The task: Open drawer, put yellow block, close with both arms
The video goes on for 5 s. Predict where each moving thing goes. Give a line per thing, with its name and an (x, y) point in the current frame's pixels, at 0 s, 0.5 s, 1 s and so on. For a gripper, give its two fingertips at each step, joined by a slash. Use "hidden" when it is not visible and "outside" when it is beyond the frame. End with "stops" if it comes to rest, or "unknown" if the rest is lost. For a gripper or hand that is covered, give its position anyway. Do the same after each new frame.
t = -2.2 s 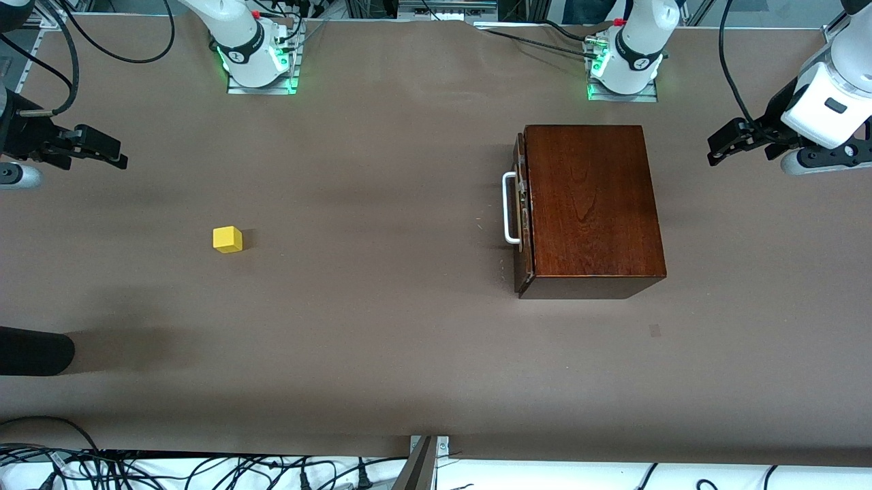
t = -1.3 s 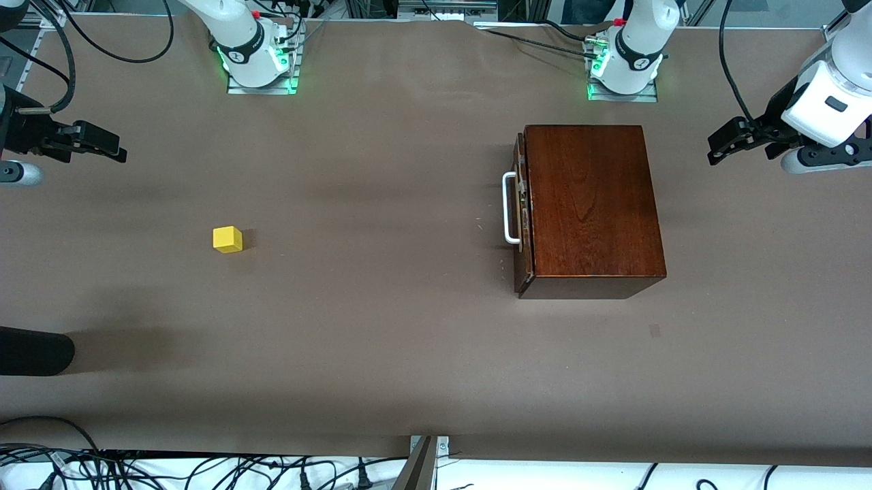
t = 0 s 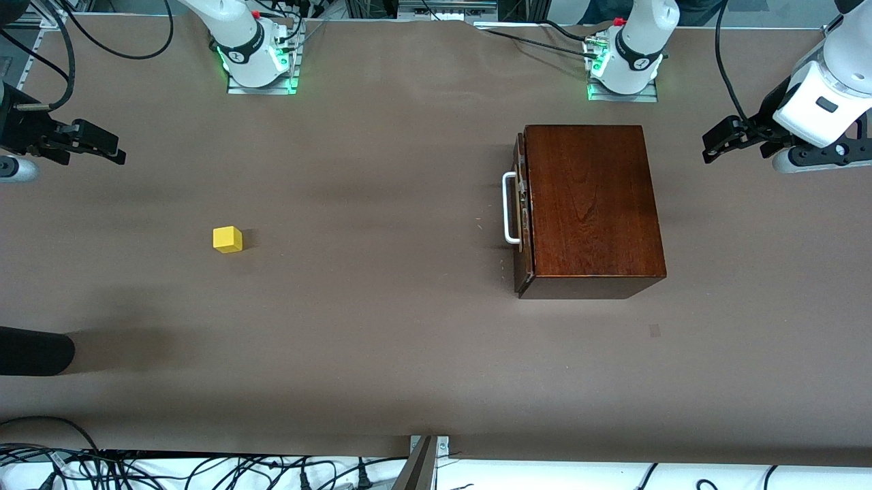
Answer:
robot's left gripper: (707, 157)/(761, 152) (698, 156)/(752, 152) (699, 156)/(753, 152) (685, 153)/(740, 151) (594, 152)/(646, 148) (504, 148)/(551, 139) (467, 180)/(510, 173) (458, 190)/(497, 186) (463, 203)/(501, 201) (473, 211)/(511, 210) (471, 213)/(509, 212)
robot's right gripper: (71, 159)/(121, 159) (62, 150)/(113, 148) (68, 153)/(119, 148) (67, 151)/(118, 147) (57, 145)/(109, 142) (45, 144)/(99, 141) (51, 147)/(104, 143) (65, 153)/(118, 149) (65, 154)/(118, 150) (75, 157)/(129, 151) (90, 159)/(143, 152)

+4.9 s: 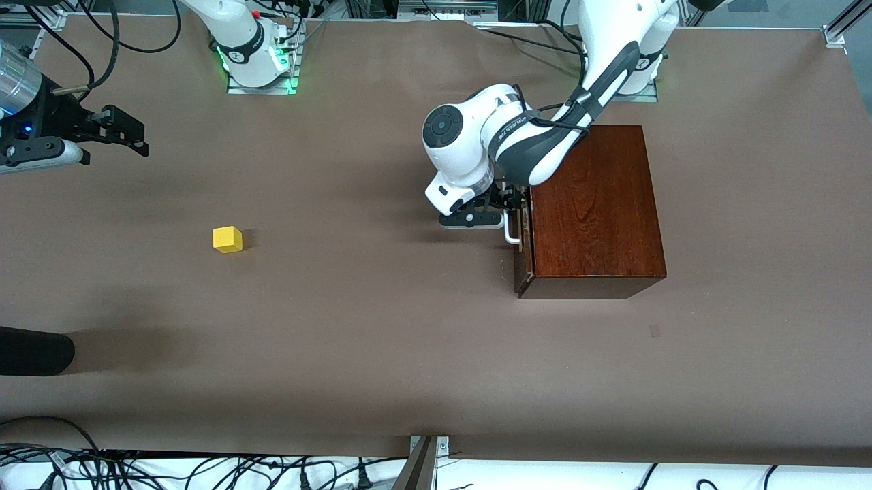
wooden drawer with white handle: (576, 208) (576, 208) (573, 208) (570, 208) (567, 208) (557, 208) (550, 208) (541, 208) (535, 208) stops
robot's left gripper: (472, 212)/(509, 211) (471, 214)/(508, 213) (472, 218)/(509, 217) (470, 215)/(507, 214) (460, 213)/(498, 211) (451, 212)/(488, 209) (443, 212)/(480, 209) (433, 210)/(470, 207) (427, 209)/(464, 205) stops

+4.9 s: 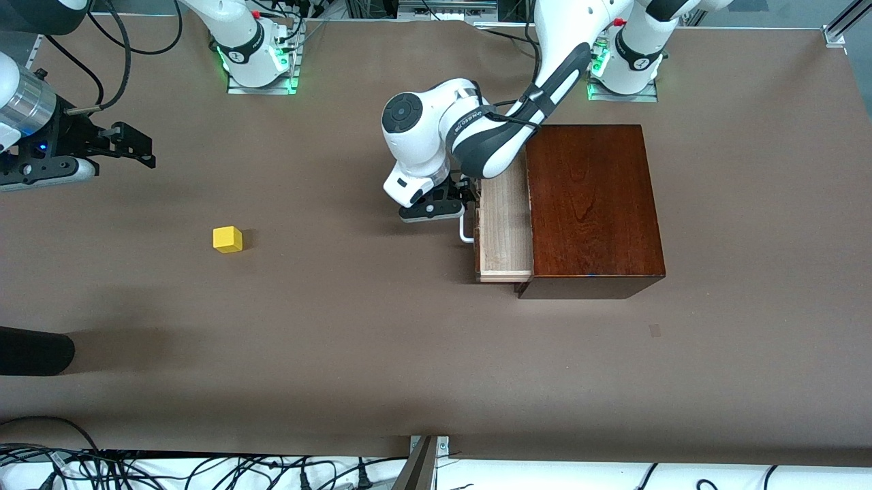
yellow block: (228, 240) (228, 240) (228, 240) (228, 240) (228, 240) (228, 240) (228, 240) (228, 240) (217, 230) (217, 203) (278, 174)
wooden drawer with white handle: (533, 208) (530, 208) (528, 208) (523, 208) (518, 208) stops
robot's left gripper: (426, 210)/(463, 206) (423, 210)/(460, 206) (422, 210)/(459, 206) (420, 210)/(457, 206) (406, 206)/(444, 202) (413, 197)/(450, 192) (424, 166)/(466, 158) (515, 172)/(564, 163) (620, 155)/(675, 147) (695, 139)/(750, 134) (709, 145)/(764, 140)
robot's right gripper: (100, 170)/(151, 164) (118, 184)/(166, 178) (157, 212)/(199, 206) (186, 226)/(224, 220) (194, 229)/(231, 223) (203, 235)/(238, 230) (212, 238)/(242, 233) (218, 240)/(238, 237) (207, 226)/(228, 223) (196, 202)/(221, 199) (270, 163)/(297, 166)

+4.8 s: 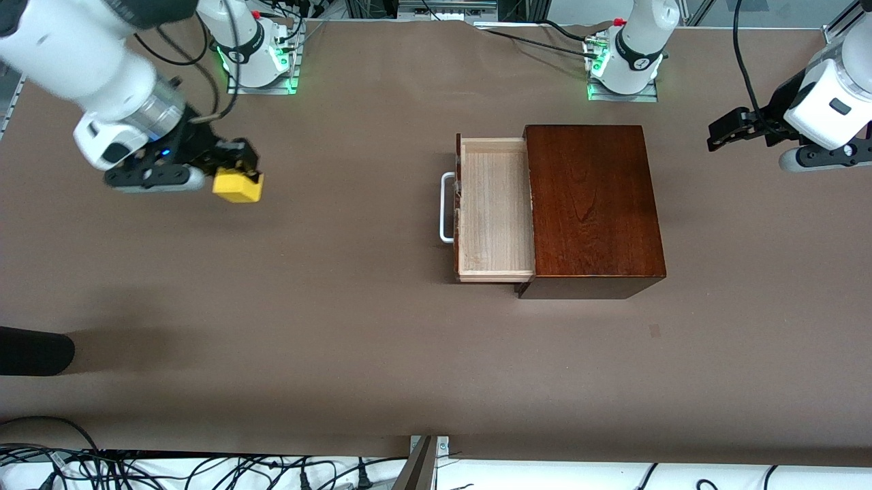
yellow block: (237, 186) (329, 160) (379, 170) (429, 180) (471, 188) (483, 192) (483, 204) stops
robot's left gripper: (711, 145)/(765, 139) (705, 145)/(759, 141) (712, 154)/(767, 151) (711, 159)/(765, 155) (714, 162)/(768, 158) (714, 163)/(768, 158) (714, 163)/(768, 159) (714, 163)/(768, 159) (714, 163)/(768, 159) (711, 166)/(765, 161) (707, 167)/(761, 164)
robot's right gripper: (228, 181)/(254, 180) (322, 150)/(348, 157) (404, 147)/(425, 160) (454, 161)/(469, 179) (472, 178)/(482, 198) (491, 181)/(499, 200) (485, 196)/(492, 215) (487, 200)/(494, 218) (486, 197)/(496, 222) (478, 194)/(491, 227) (469, 163)/(489, 197)

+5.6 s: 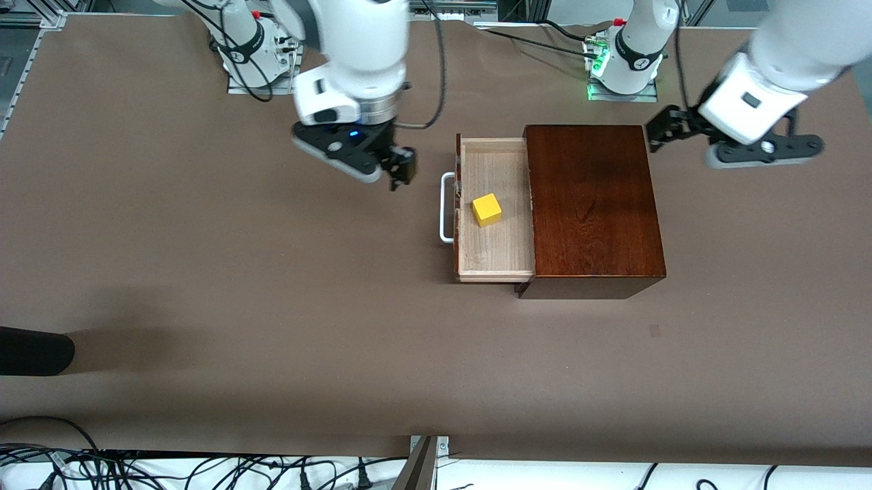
yellow block: (486, 210) (486, 210) (486, 210) (486, 210) (486, 210) (486, 210) (486, 210) (497, 210) (521, 210) hidden hidden
wooden drawer with white handle: (515, 208) (515, 208) (515, 208) (515, 208) (515, 208) (515, 208) (515, 208) (525, 208) (552, 208) (566, 208) (579, 208)
robot's left gripper: (655, 147)/(711, 143) (545, 127)/(595, 116) (470, 147)/(511, 127) (419, 173)/(451, 148) (408, 186)/(419, 176) (422, 203)/(422, 203) (433, 209)/(434, 209) (443, 208)/(444, 208) (470, 209)/(470, 209) (494, 209)/(494, 209) (504, 211)/(504, 211)
robot's right gripper: (351, 162)/(395, 186) (260, 198)/(312, 210) (174, 224)/(231, 223) (144, 222)/(200, 218) (129, 219)/(180, 211) (128, 192)/(178, 184) (128, 189)/(177, 181) (104, 187)/(155, 185) (99, 179)/(150, 181) (99, 165)/(150, 168) (92, 164)/(143, 167)

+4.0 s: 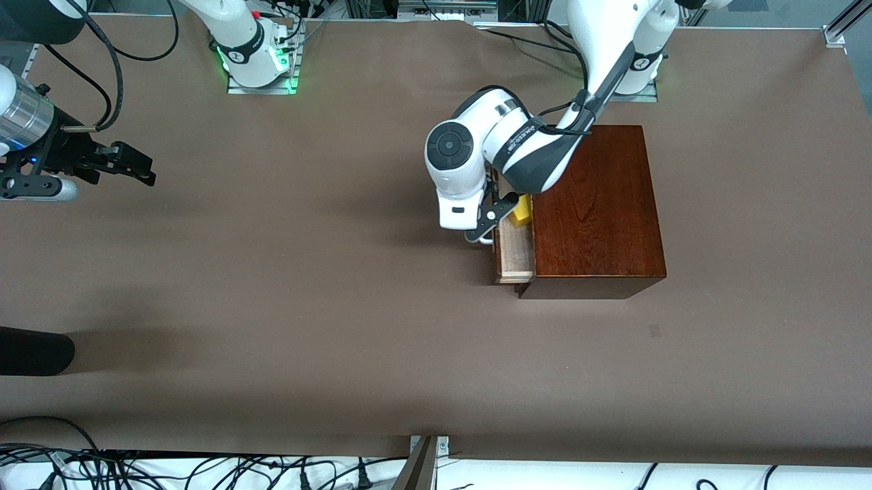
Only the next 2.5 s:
wooden drawer with white handle: (553, 208) (566, 208) (579, 208) stops
robot's left gripper: (471, 209)/(471, 209) (495, 209)/(496, 209) (504, 211)/(504, 211) (482, 193)/(502, 180) (546, 174)/(591, 155) (655, 153)/(708, 145)
robot's right gripper: (99, 179)/(150, 181) (98, 165)/(150, 168) (92, 164)/(143, 167) (87, 163)/(140, 166) (92, 163)/(145, 165) (95, 162)/(149, 164)

